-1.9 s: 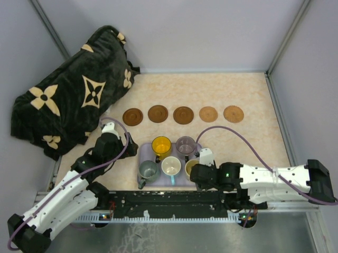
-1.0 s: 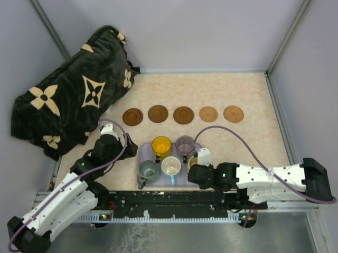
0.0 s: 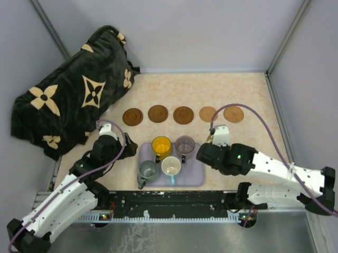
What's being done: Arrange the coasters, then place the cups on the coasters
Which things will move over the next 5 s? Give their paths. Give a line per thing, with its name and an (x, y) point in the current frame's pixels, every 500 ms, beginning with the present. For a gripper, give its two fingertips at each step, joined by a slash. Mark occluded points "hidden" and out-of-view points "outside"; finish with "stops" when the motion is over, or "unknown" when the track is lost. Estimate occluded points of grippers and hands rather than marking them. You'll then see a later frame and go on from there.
cream yellow mug: (214, 144) hidden (238, 99) (236, 105) (235, 108) stops
robot's left gripper: (120, 148)/(136, 145) (123, 145)/(139, 142) (125, 143)/(141, 140) (126, 144)/(142, 141) stops
robot's right gripper: (216, 158)/(219, 158) (225, 127)/(227, 127) (238, 107)/(240, 107) (235, 118)/(237, 118) (235, 120)/(237, 120) (237, 119)/(239, 119) (236, 118)/(238, 118) (236, 118)/(238, 118) (236, 120)/(238, 120) (234, 119)/(241, 120) (233, 118)/(243, 119)

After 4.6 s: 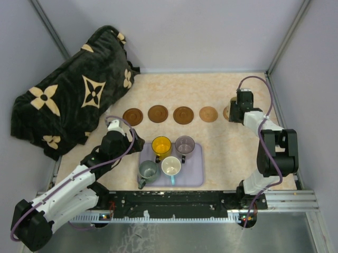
robot's right gripper: (234, 119)/(241, 120) (233, 118)/(243, 119) (232, 116)/(241, 117) (230, 119)/(239, 120) (230, 119)/(239, 120) (229, 120)/(239, 121) (231, 119)/(242, 122) (204, 143)/(214, 144) (188, 155)/(200, 155) (180, 157)/(193, 155) (185, 158)/(196, 157)

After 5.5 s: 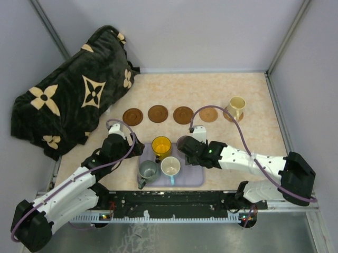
purple mug with black handle: (186, 147) hidden hidden hidden hidden hidden (210, 106) stops
robot's right gripper: (188, 158)/(198, 158) (186, 158)/(194, 157) (188, 159)/(190, 158) (189, 156)/(192, 156) (199, 133)/(202, 133) (213, 117)/(215, 117) (210, 115)/(212, 115) (209, 116)/(211, 116) stops

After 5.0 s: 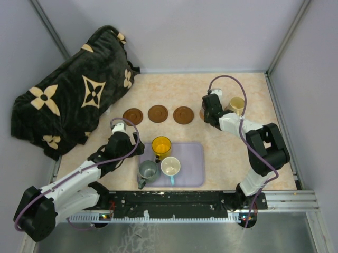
robot's right gripper: (209, 117)/(212, 117) (210, 118)/(212, 118) (207, 118)/(215, 118) (206, 118)/(216, 118) (203, 118)/(213, 118) (203, 122)/(213, 122) (195, 125)/(206, 125) (175, 155)/(187, 152) (171, 178)/(183, 173) (168, 181)/(178, 177) (171, 181)/(178, 179)

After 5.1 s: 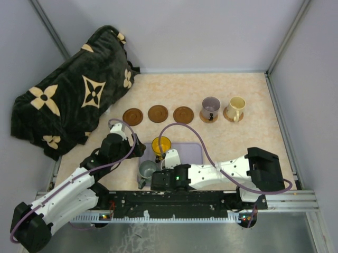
light blue mug with white interior: (171, 168) (171, 168) (173, 167) (187, 152) (199, 119) hidden hidden hidden hidden hidden hidden
robot's right gripper: (173, 181)/(178, 179) (173, 180)/(175, 179) (178, 180)/(180, 179) (187, 160)/(190, 160) (195, 123)/(198, 123) (188, 114)/(190, 114) (185, 116)/(187, 115) (184, 115)/(186, 115) stops

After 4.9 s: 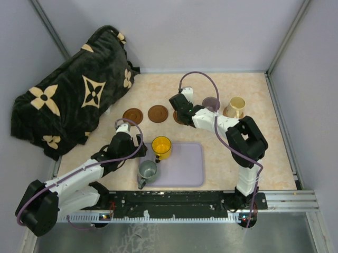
bright yellow mug with black handle: (162, 148) (162, 148) (162, 148) (162, 148) (162, 148) (162, 147) (164, 147) (161, 137) (159, 125) (160, 116) hidden
robot's left gripper: (130, 150)/(146, 148) (130, 150)/(146, 148) (130, 148)/(146, 147) (133, 143)/(148, 144) (148, 146)/(161, 151) (154, 156)/(164, 162) (159, 157)/(164, 160) (158, 156)/(160, 157) (155, 136)/(158, 137) (157, 120)/(160, 120) (156, 116)/(158, 116)
robot's right gripper: (183, 116)/(186, 116) (179, 116)/(186, 115) (178, 117)/(191, 116) (181, 114)/(194, 115) (193, 119)/(203, 120) (194, 121)/(205, 122) (194, 123)/(204, 124) (192, 124)/(203, 125) (196, 133)/(207, 133) (203, 138)/(213, 139) (204, 140)/(215, 141)

